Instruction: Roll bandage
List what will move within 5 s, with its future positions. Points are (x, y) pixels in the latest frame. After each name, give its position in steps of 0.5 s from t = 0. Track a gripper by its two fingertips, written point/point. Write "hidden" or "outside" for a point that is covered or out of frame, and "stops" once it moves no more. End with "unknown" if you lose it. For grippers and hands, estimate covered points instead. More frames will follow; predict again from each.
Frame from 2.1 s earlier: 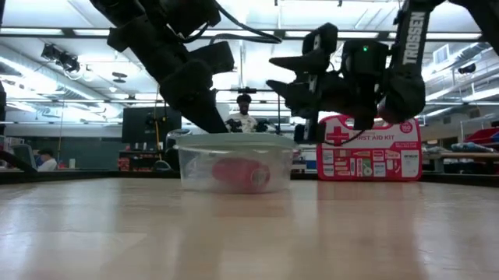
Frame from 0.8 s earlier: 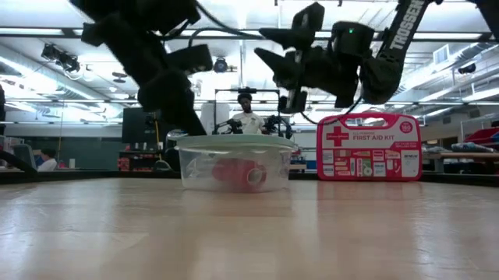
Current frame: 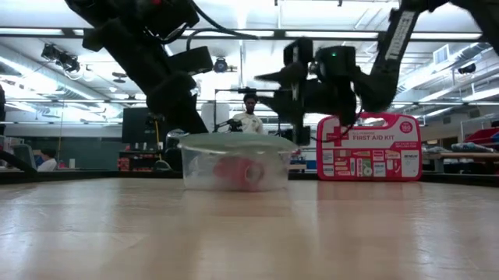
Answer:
red bandage roll: (238, 171) (207, 175) stops
robot's left gripper: (209, 144)/(209, 144) (209, 145)/(209, 145) (211, 133)/(211, 133) (200, 89)/(200, 89) (161, 84)/(161, 84) (120, 73)/(120, 73) (85, 47)/(85, 47) (73, 50)/(73, 50) (73, 70)/(73, 70) (67, 86)/(67, 86) (9, 2)/(9, 2)
robot's right gripper: (256, 82)/(256, 100) (260, 49)/(256, 67) (287, 42)/(281, 64) (318, 41)/(307, 68) (292, 33)/(282, 60) (301, 1)/(287, 26) outside outside outside/(373, 13) outside/(408, 19) outside

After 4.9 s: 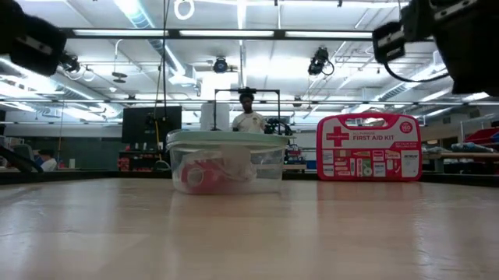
robot's left gripper: (29, 28)/(29, 28) outside (48, 60)/(48, 60) (55, 67)/(55, 67) (53, 73)/(53, 72) (37, 121)/(37, 121) (43, 82)/(42, 82) (45, 64)/(44, 64) (46, 25)/(46, 25) (60, 29)/(59, 29) (92, 40)/(92, 40)
robot's right gripper: outside outside outside outside outside/(466, 112) outside outside/(482, 158) outside/(464, 10) outside outside/(497, 12) outside/(478, 18)

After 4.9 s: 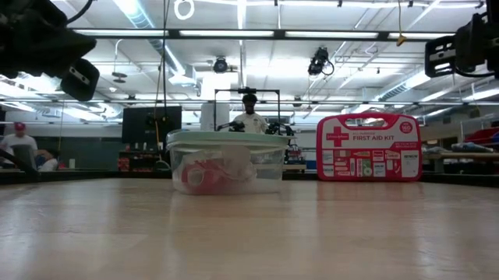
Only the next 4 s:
robot's left gripper: (89, 42)/(89, 42) (93, 38)/(93, 38) (93, 38)/(93, 37) (78, 29)/(78, 28) (66, 22)/(65, 22) stops

